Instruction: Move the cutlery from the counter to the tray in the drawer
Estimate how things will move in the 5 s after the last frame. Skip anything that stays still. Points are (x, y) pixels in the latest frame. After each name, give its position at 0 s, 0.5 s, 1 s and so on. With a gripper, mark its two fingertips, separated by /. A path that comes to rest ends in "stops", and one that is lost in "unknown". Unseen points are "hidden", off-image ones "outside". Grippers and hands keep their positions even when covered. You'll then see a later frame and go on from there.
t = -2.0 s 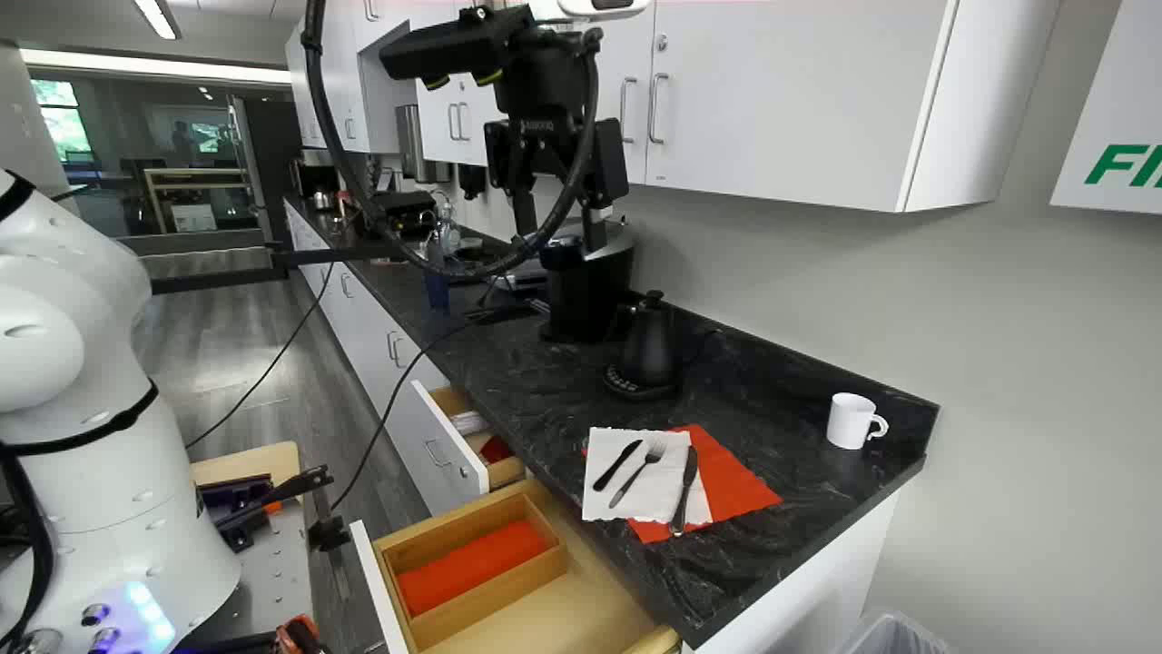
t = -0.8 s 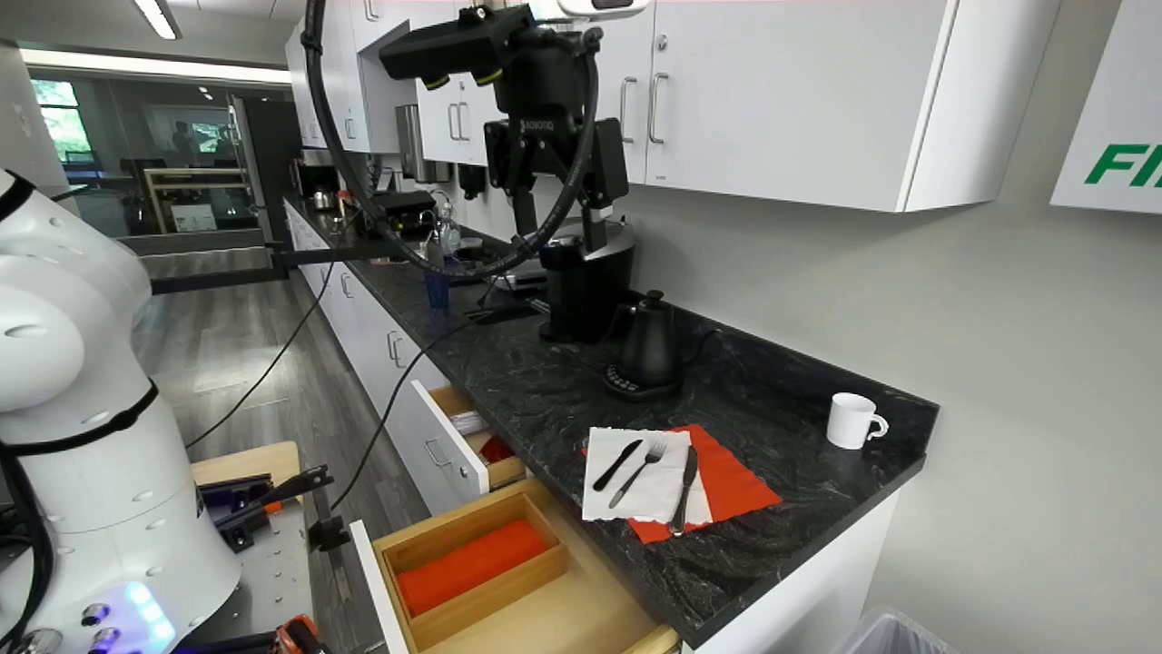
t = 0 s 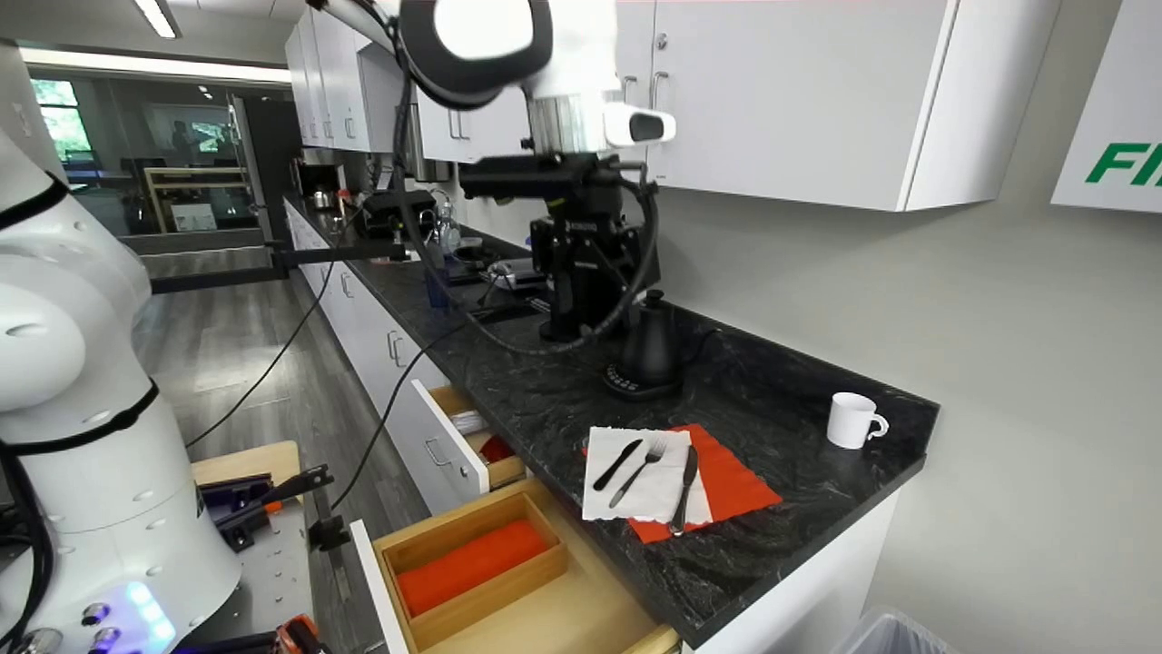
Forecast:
gripper: (631, 322)/(569, 310) (619, 378)/(562, 366) (561, 386)/(506, 372) (560, 385)/(504, 372) (560, 385)/(504, 372) (612, 382)/(558, 375) (660, 393)/(610, 387) (669, 419)/(622, 407) (657, 440)/(612, 424) (645, 456)/(601, 438) (638, 466)/(595, 447)

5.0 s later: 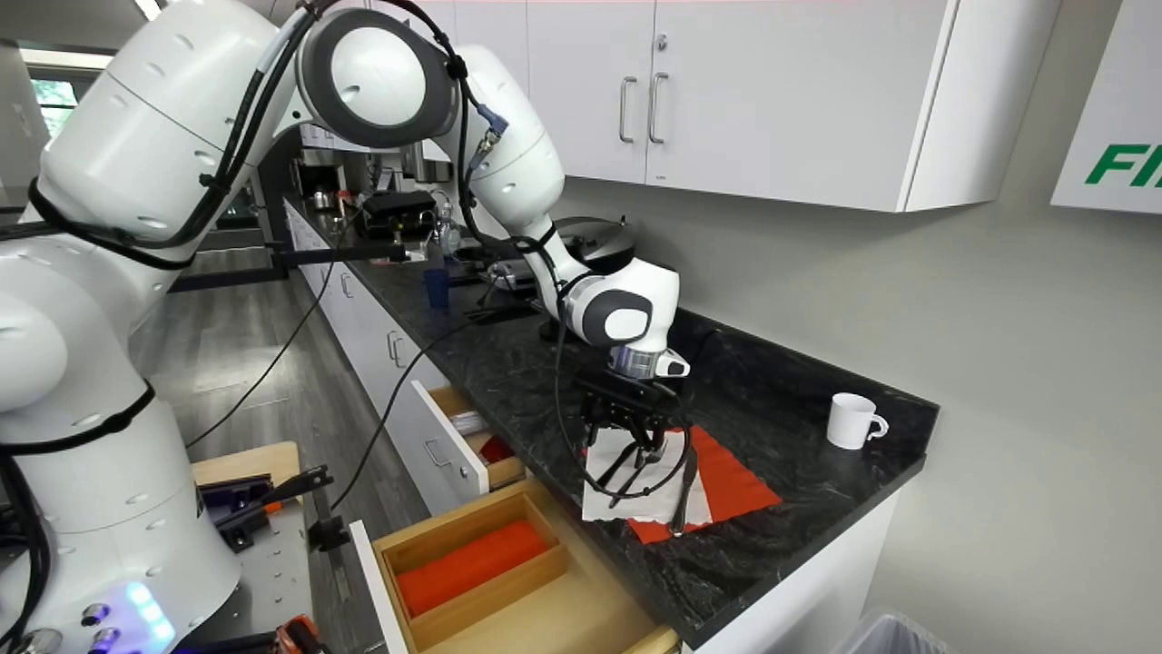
gripper: (638, 466)/(595, 447) (635, 472)/(592, 452) (634, 472)/(596, 455) (624, 469)/(607, 462) (620, 466)/(613, 463) (631, 470)/(602, 457) (645, 473)/(599, 458) (643, 472)/(597, 457) (638, 470)/(595, 457) (631, 469)/(606, 462) (637, 470)/(594, 458)

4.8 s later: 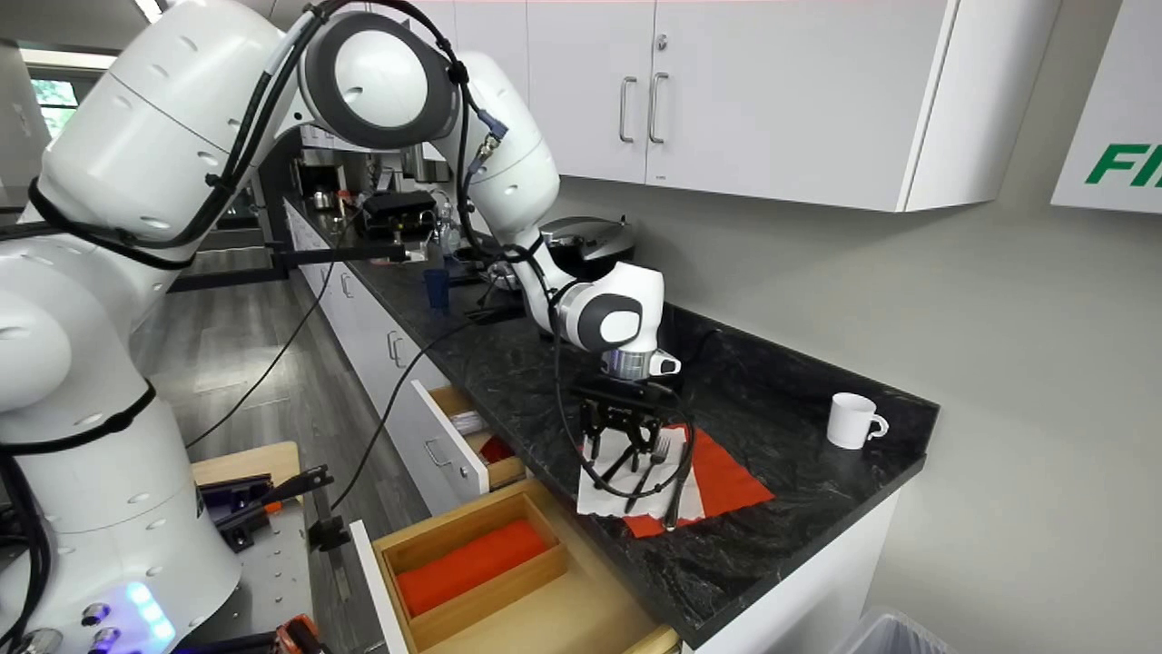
gripper: (635, 469)/(599, 459) (638, 469)/(592, 457) (640, 465)/(594, 455) (637, 464)/(601, 457) (637, 461)/(604, 454) (643, 458)/(599, 449) (634, 460)/(612, 455) (626, 457)/(625, 457) stops

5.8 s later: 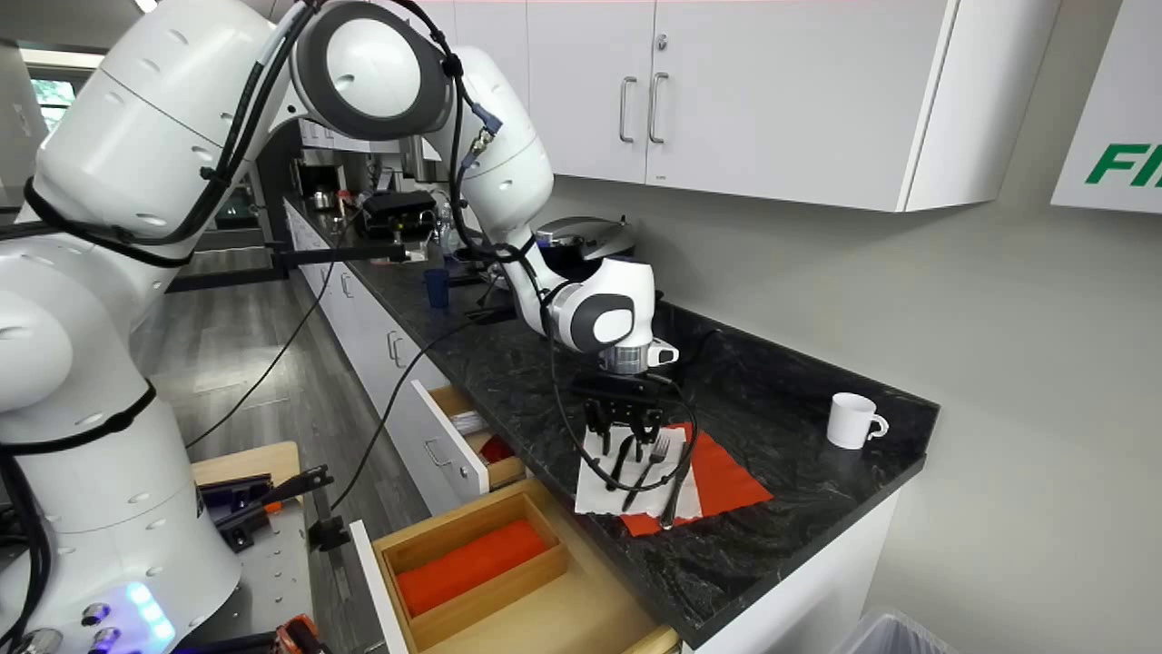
small black knife: (619, 463) (619, 460) (621, 452) (622, 418) (592, 410) (529, 415) (488, 445) (500, 493) (495, 556) stops
gripper: (640, 459)/(610, 453) (626, 462)/(618, 460) (630, 450)/(624, 449) (636, 419)/(630, 418) (613, 412)/(608, 410) (550, 412)/(545, 410) (501, 445)/(497, 442) (512, 455)/(505, 450) (539, 458)/(514, 441) (583, 442)/(541, 426) (608, 450)/(559, 440)

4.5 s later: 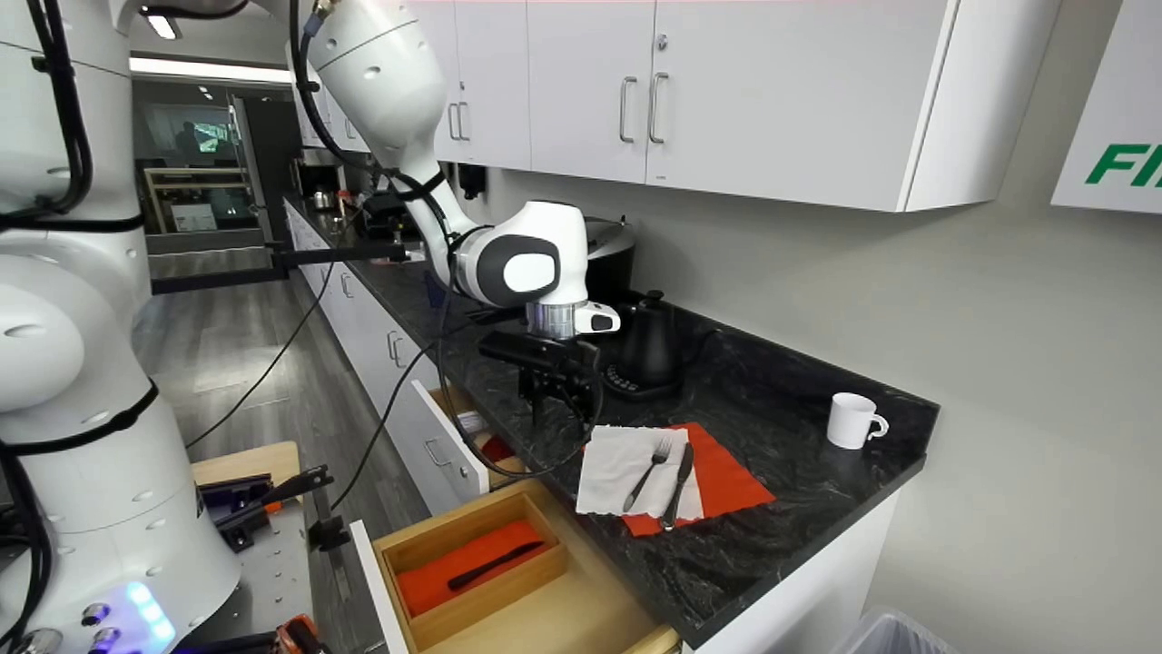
silver fork: (646, 472) (646, 472) (646, 472) (646, 472) (646, 472) (646, 472) (646, 472) (645, 473) (643, 473) (629, 465) (589, 448)
gripper: (585, 441)/(542, 426) (610, 451)/(561, 441) (648, 460)/(598, 452) (677, 458)/(628, 448) (673, 464)/(626, 452) (673, 473)/(627, 459) (674, 477)/(629, 461) (662, 478)/(639, 469) (652, 475)/(649, 474) (653, 453)/(650, 452) (619, 432)/(616, 430)

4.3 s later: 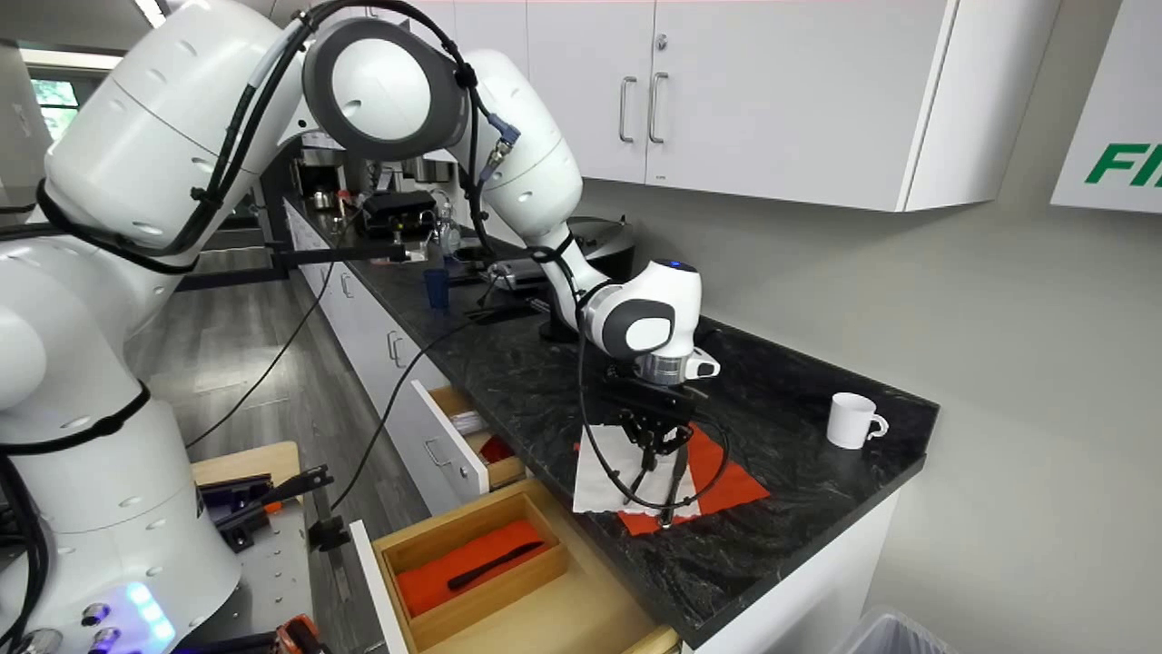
silver fork: (643, 470) (603, 454) (563, 437) (533, 455) (510, 496) (487, 537) (479, 558) stops
gripper: (653, 468)/(649, 467) (636, 435)/(633, 433) (580, 425)/(577, 424) (529, 442)/(526, 440) (497, 465)/(495, 463) (504, 476)/(494, 467) (536, 482)/(506, 459) (612, 466)/(562, 451) (655, 464)/(603, 455) (684, 462)/(631, 455) (700, 476)/(647, 467)

